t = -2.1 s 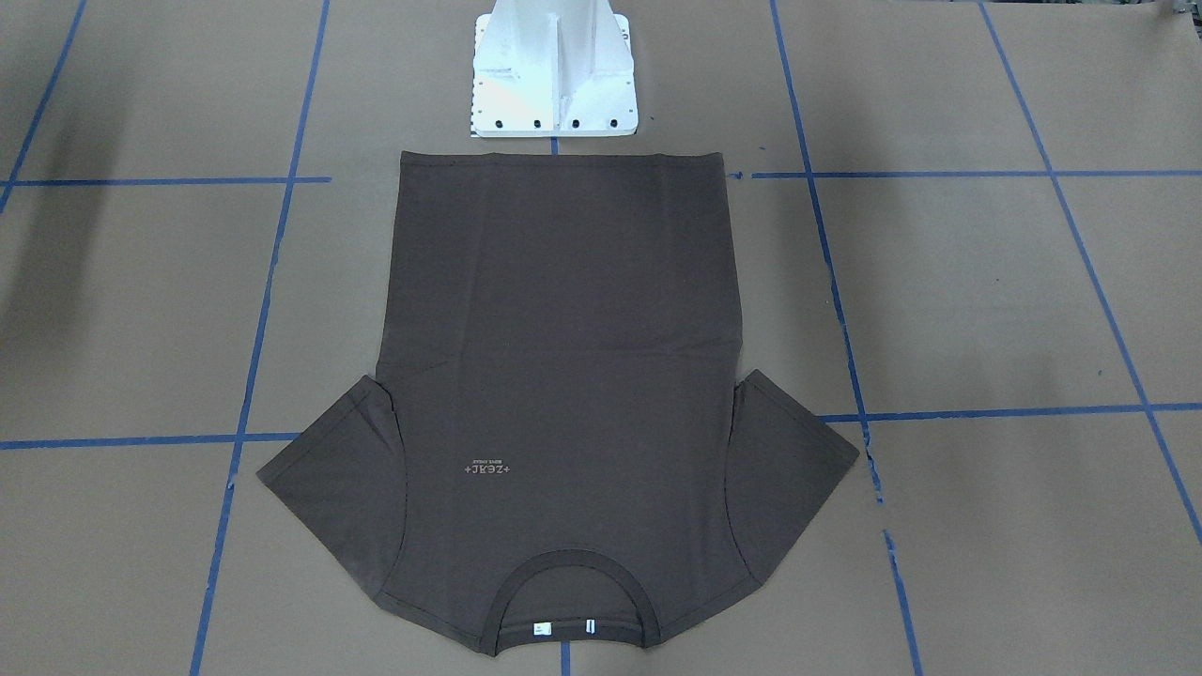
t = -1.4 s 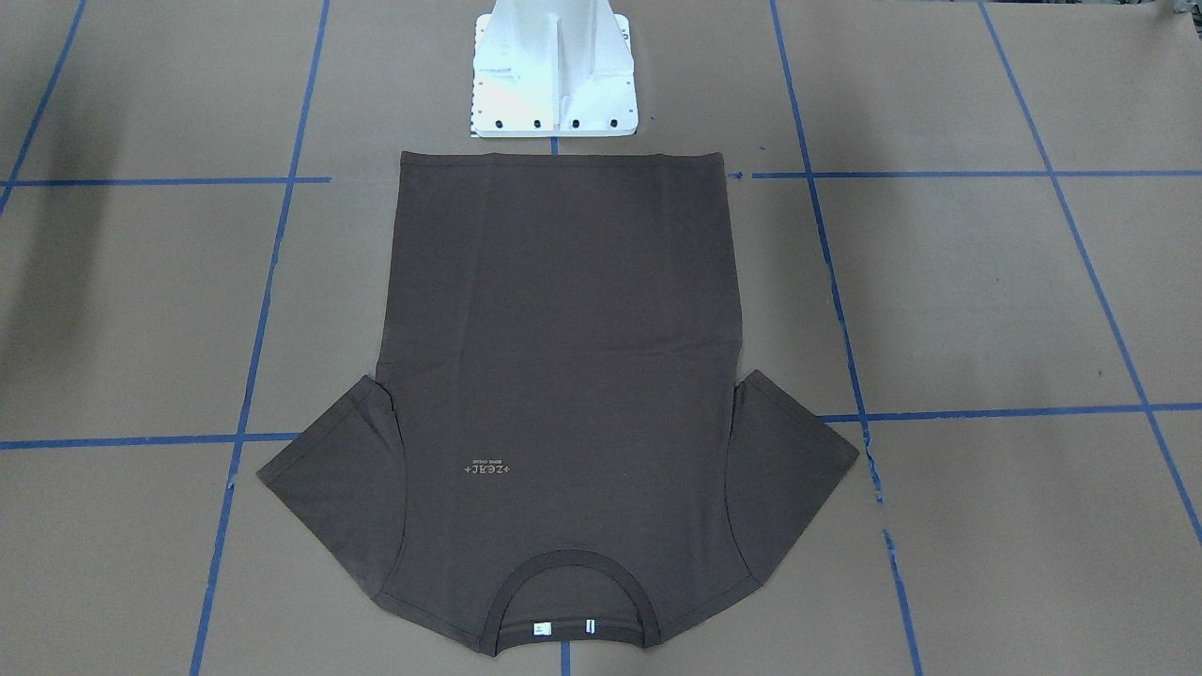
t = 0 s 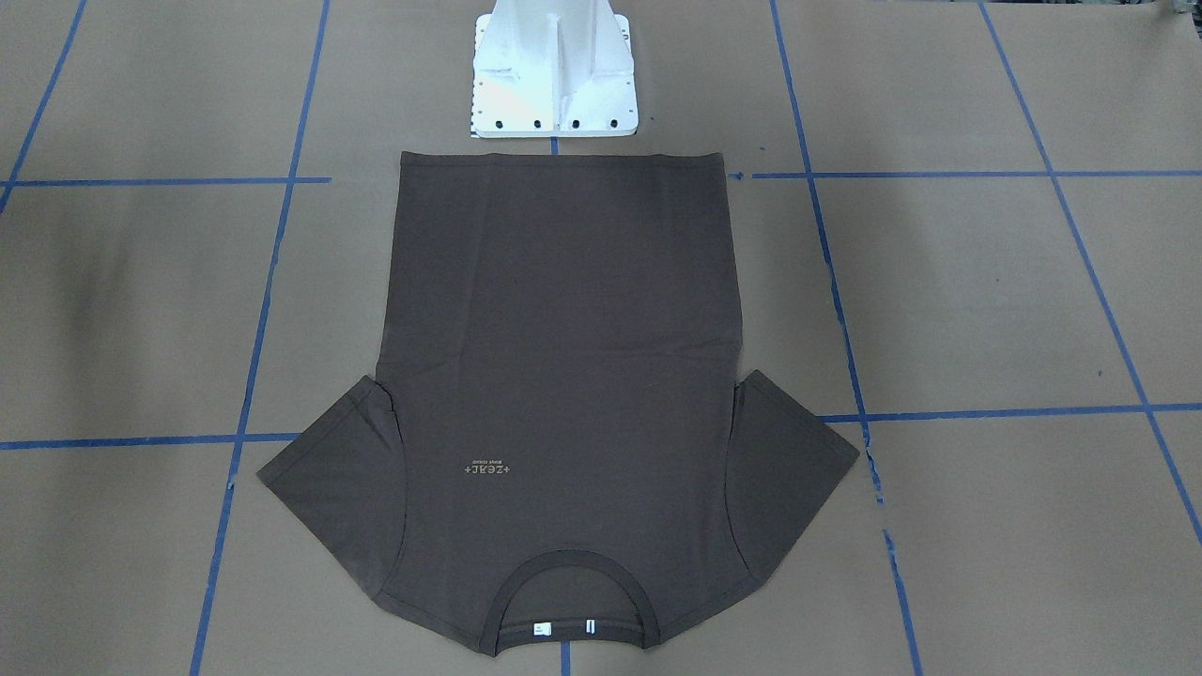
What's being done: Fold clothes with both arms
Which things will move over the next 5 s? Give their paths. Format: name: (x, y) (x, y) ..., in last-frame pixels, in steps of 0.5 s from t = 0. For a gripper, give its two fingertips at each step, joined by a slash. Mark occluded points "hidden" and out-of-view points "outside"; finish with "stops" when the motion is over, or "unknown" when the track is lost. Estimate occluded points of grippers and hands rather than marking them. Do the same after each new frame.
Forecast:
robot's right gripper: outside (181, 442)/(109, 451) (280, 468)/(227, 468) (291, 468)/(243, 467) (289, 470)/(243, 469) (290, 471)/(244, 470) (289, 473)/(245, 472) (289, 478)/(249, 477) (287, 483)/(264, 482) (286, 477)/(284, 477) (376, 457)/(374, 457)

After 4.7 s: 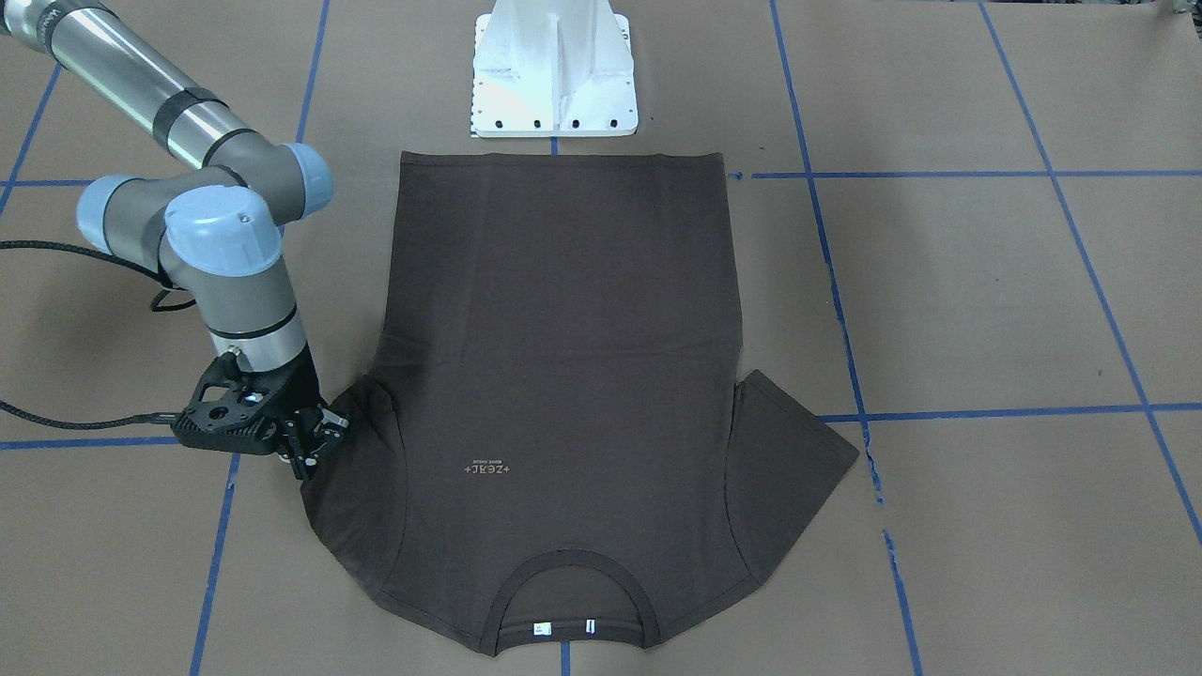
robot's left gripper: outside outside outside outside/(1174, 270) (984, 375)/(906, 344) (912, 432)/(871, 426) (886, 461)/(860, 460) (860, 461)/(835, 460) stops
robot's right gripper: (305, 473)/(304, 473) (401, 453)/(399, 452) (453, 468)/(418, 460) (466, 471)/(386, 460) (327, 449)/(235, 451) (242, 424)/(145, 437) (236, 421)/(139, 434) (234, 418)/(137, 432) stops

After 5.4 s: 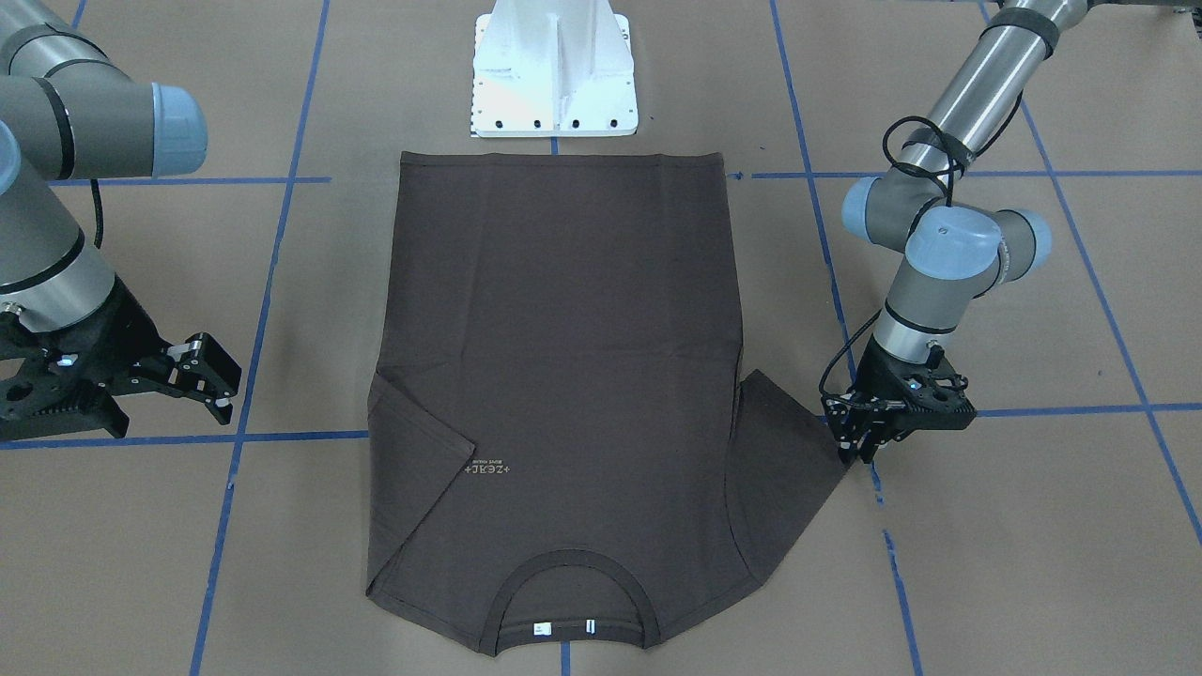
robot's left gripper: (861, 458)/(842, 458) (852, 458)/(848, 458) (828, 459)/(827, 459) (755, 459)/(753, 459) (707, 454)/(706, 454) (696, 449)/(687, 448) (728, 399)/(658, 390) (717, 309)/(652, 293) (715, 225)/(657, 212) (710, 173)/(674, 171) (727, 168)/(702, 168)
robot's right gripper: (226, 416)/(130, 428) (223, 416)/(128, 428) (223, 416)/(128, 427) (223, 416)/(128, 427) (223, 416)/(128, 427) (223, 415)/(128, 426) (270, 385)/(183, 393) (375, 284)/(306, 288) (408, 177)/(348, 180) (414, 141)/(361, 142) (417, 135)/(365, 137)

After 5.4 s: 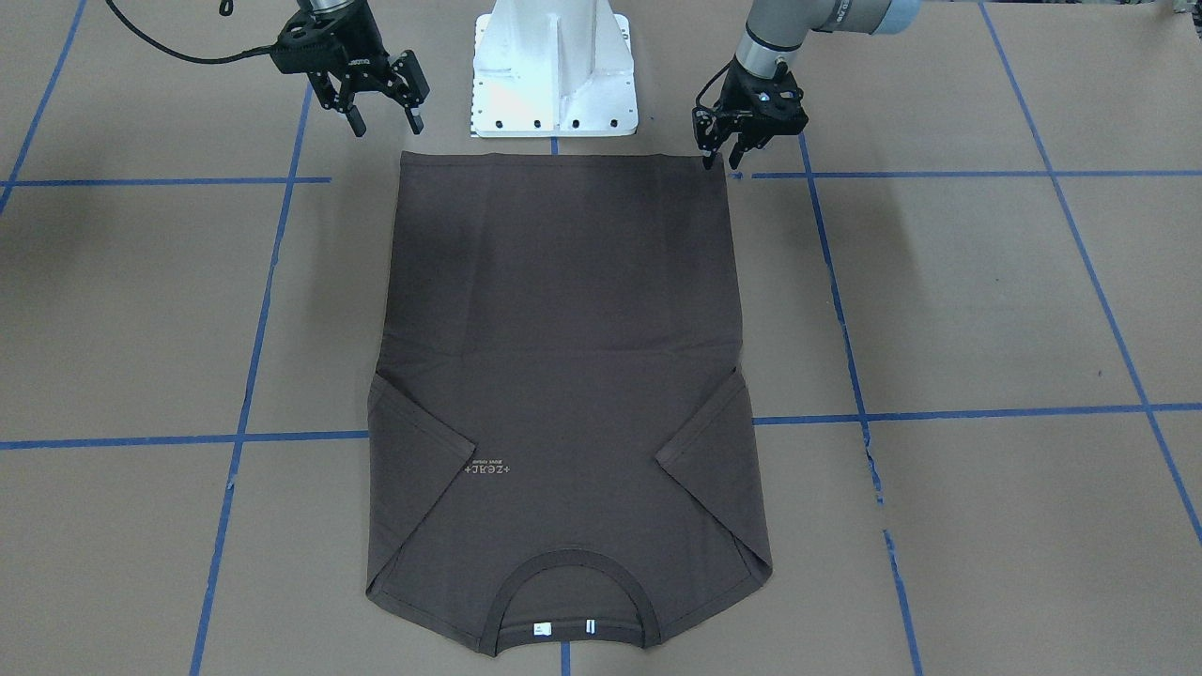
robot's left gripper: (731, 166)/(707, 166) (730, 163)/(706, 163) (728, 162)/(706, 162) (722, 158)/(704, 158) (709, 153)/(709, 153) (703, 145)/(703, 145) (701, 142)/(700, 142) stops
robot's right gripper: (418, 134)/(365, 136) (417, 134)/(365, 136) (418, 132)/(366, 135) (419, 130)/(366, 133) (419, 130)/(368, 133) (416, 130)/(373, 128) (418, 144)/(380, 139) (423, 150)/(389, 145) (422, 158)/(390, 153) (424, 162)/(394, 158) (421, 164)/(406, 162)

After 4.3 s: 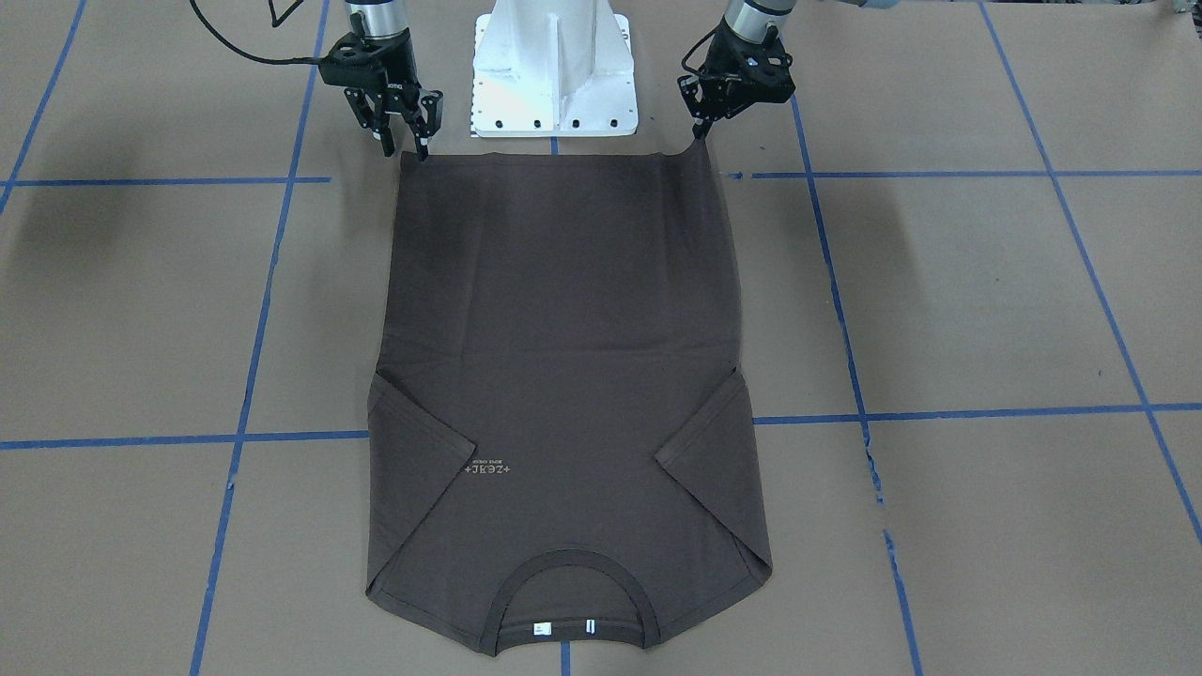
dark brown T-shirt: (565, 404) (565, 404) (565, 401) (563, 365) (560, 330) (558, 297) (562, 305) (565, 312) (569, 321) (573, 355) (574, 358)
robot's left gripper: (697, 136)/(697, 136) (697, 135)/(696, 135) (695, 133)/(695, 133) (694, 132)/(694, 132) (691, 108)/(691, 108) outside (728, 4)/(727, 4) (734, 127)/(733, 127) (763, 253)/(763, 253) (768, 354)/(767, 354) (766, 406)/(766, 406)
robot's right gripper: (423, 160)/(392, 156) (423, 163)/(398, 160) (414, 165)/(413, 165) (409, 162)/(409, 162) (402, 115)/(402, 115) (376, 32)/(376, 32) (350, 42)/(350, 42) (357, 109)/(357, 109) (358, 218)/(358, 218) (363, 324)/(363, 324) (370, 388)/(370, 388)

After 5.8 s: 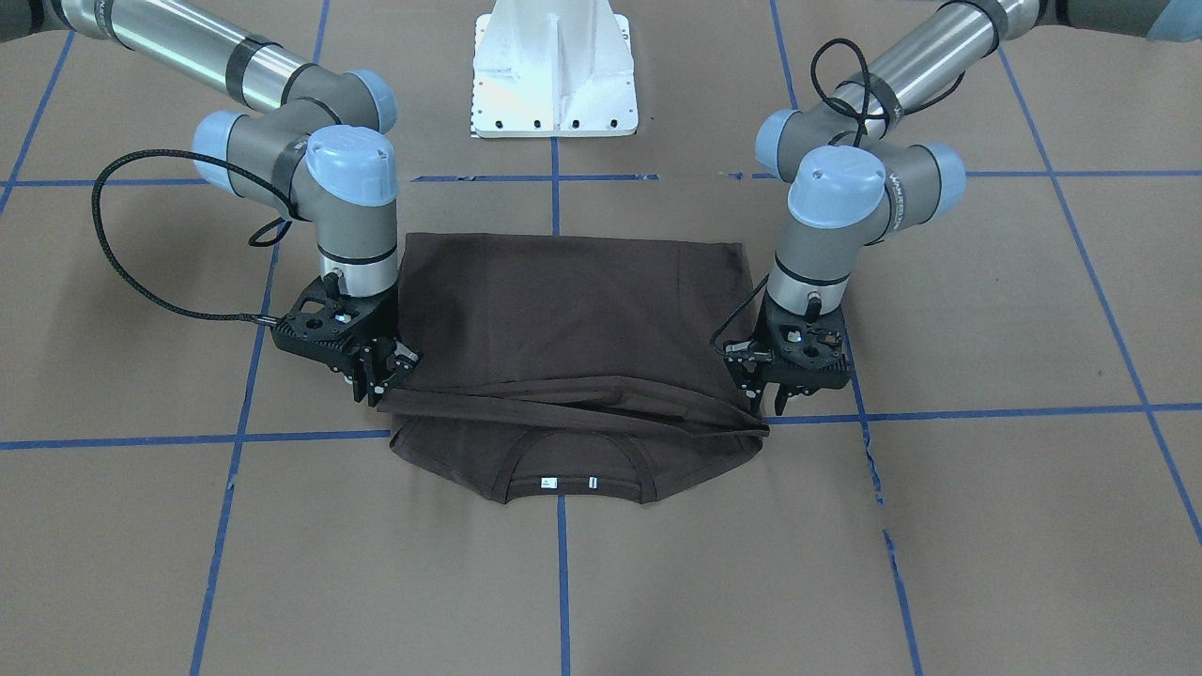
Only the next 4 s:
dark brown T-shirt: (575, 361) (575, 361) (575, 361) (575, 361) (575, 361) (597, 380) (634, 412) (671, 444) (710, 481)
robot's left gripper: (780, 403)/(755, 400) (807, 337)/(742, 322) (796, 292)/(742, 279) (761, 268)/(725, 259) (742, 259)/(724, 255) (737, 258)/(736, 258) (804, 315)/(803, 315) (868, 486)/(866, 486) (923, 594)/(920, 593)
robot's right gripper: (376, 401)/(356, 395) (395, 378)/(326, 369) stops

